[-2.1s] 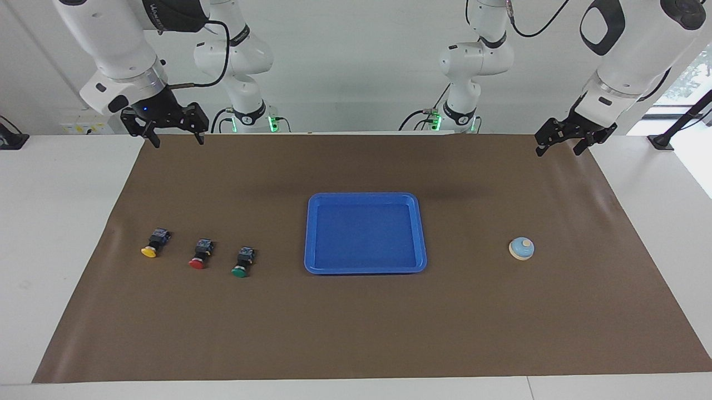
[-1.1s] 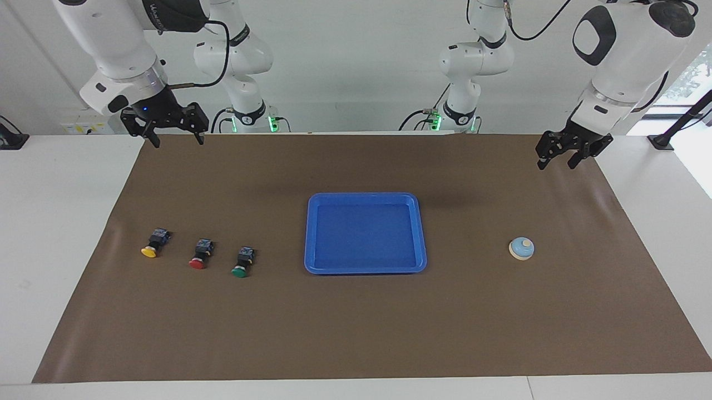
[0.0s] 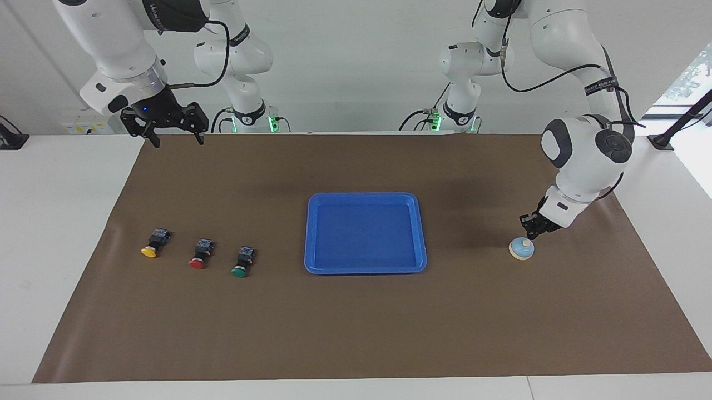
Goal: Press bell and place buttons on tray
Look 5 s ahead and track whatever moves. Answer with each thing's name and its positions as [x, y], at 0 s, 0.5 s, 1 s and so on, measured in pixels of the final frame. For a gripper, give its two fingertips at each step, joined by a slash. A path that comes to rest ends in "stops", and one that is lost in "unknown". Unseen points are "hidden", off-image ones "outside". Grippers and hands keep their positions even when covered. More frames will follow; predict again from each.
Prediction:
robot's left gripper: [533, 237]/[533, 236] [531, 239]/[531, 239] [529, 242]/[529, 242] [535, 224]/[545, 223] [541, 164]/[575, 162] [543, 153]/[578, 152] stops
robot's right gripper: [158, 143]/[199, 141] [158, 143]/[199, 141] [158, 143]/[199, 141] [158, 143]/[199, 141] [158, 143]/[199, 141] [158, 143]/[199, 141] [158, 143]/[199, 140] [155, 143]/[196, 140] [165, 162]/[204, 161] [201, 215]/[236, 214] [216, 246]/[248, 245]

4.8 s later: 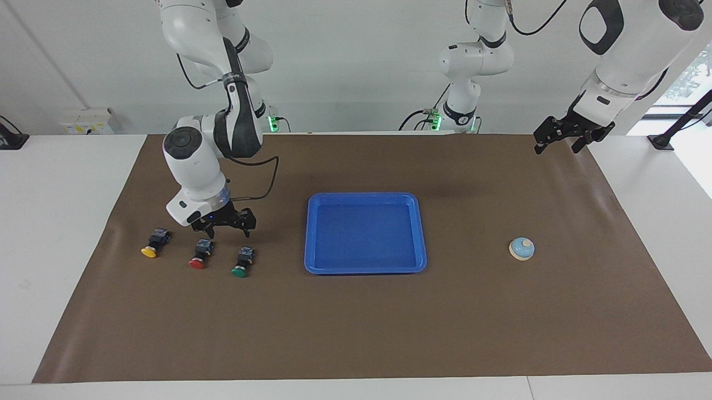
green push button: [243, 262] [243, 262] [242, 262] [240, 262] [241, 258] [299, 231] [336, 224] [336, 231] stops
robot's right gripper: [212, 235]/[245, 234] [219, 254]/[251, 253] [226, 258]/[257, 257] [235, 260]/[251, 260] [236, 256]/[250, 256] [298, 225]/[312, 226] [333, 222]/[346, 222] [330, 235]/[343, 235] [325, 234]/[345, 234] [282, 229]/[313, 234] [191, 237]/[225, 240]

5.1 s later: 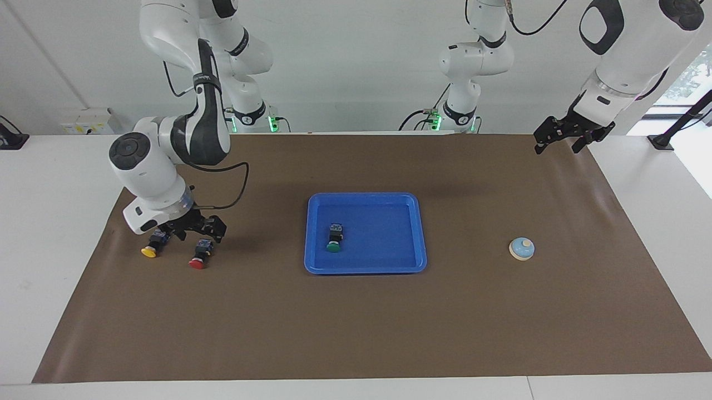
red push button: [201, 253] [201, 253] [200, 253] [202, 252] [210, 250] [274, 233] [338, 217] [358, 224] [361, 227] stops
robot's right gripper: [185, 238]/[219, 240] [184, 251]/[216, 253] [191, 254]/[220, 256] [198, 256]/[211, 257] [208, 252]/[222, 252] [280, 234]/[294, 234] [343, 217]/[356, 217] [354, 228]/[367, 227] [355, 235]/[368, 234] [353, 231]/[375, 230] [317, 228]/[349, 230]

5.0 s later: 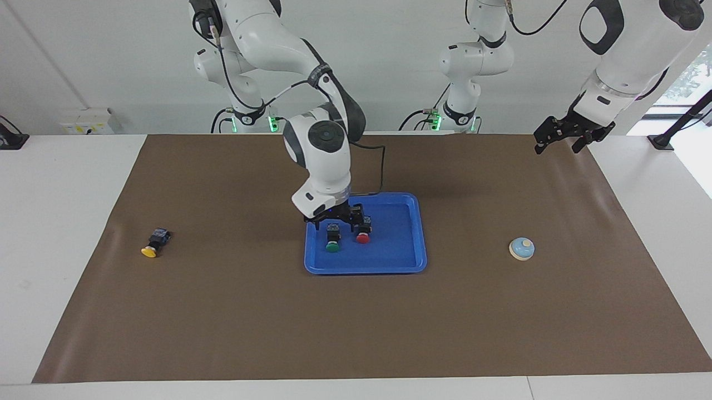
yellow push button: [156, 243] [156, 243] [156, 243] [156, 243] [156, 243] [156, 244] [168, 243] [220, 234] [320, 216] [366, 222] [388, 227]
robot's right gripper: [317, 228]/[350, 230] [213, 233]/[249, 236] [144, 233]/[178, 236] [134, 234]/[164, 239] [138, 236]/[168, 241] [151, 240]/[164, 242] [164, 240]/[177, 241] [243, 224]/[257, 226] [343, 205]/[357, 207] [381, 217]/[394, 218] [381, 227]/[394, 229]

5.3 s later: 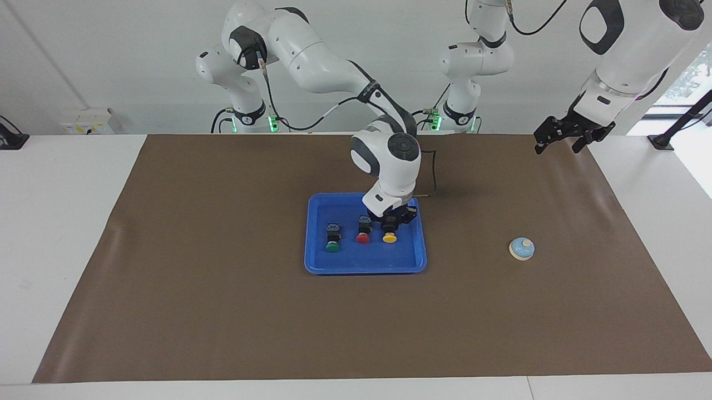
robot's left gripper: [542, 150]/[577, 149] [542, 150]/[577, 149] [542, 150]/[577, 149] [542, 150]/[577, 149] [542, 150]/[576, 148] [536, 151]/[571, 150] [537, 203]/[551, 203] [534, 238]/[534, 238] [531, 239]/[531, 239] [528, 244]/[529, 244] [534, 237]/[535, 237]
robot's right gripper: [383, 227]/[396, 228] [363, 212]/[393, 217] [285, 210]/[319, 219] [210, 202]/[249, 202] [171, 167]/[212, 165] [160, 153]/[202, 152] [158, 149]/[199, 148] stops

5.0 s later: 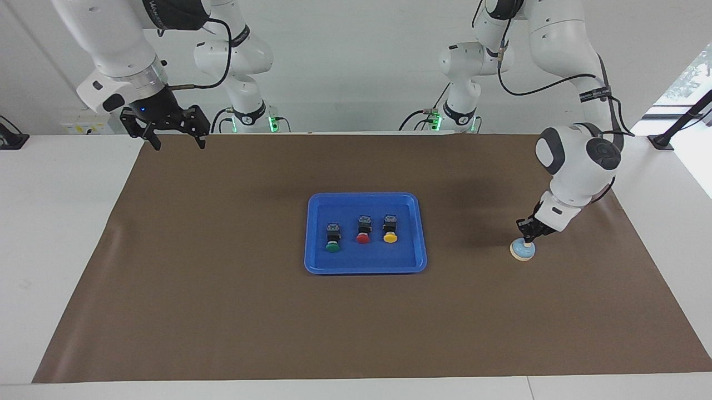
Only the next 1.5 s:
robot's left gripper: [534, 237]/[535, 237] [548, 192]/[576, 190] [548, 151]/[584, 149] [545, 153]/[581, 152]

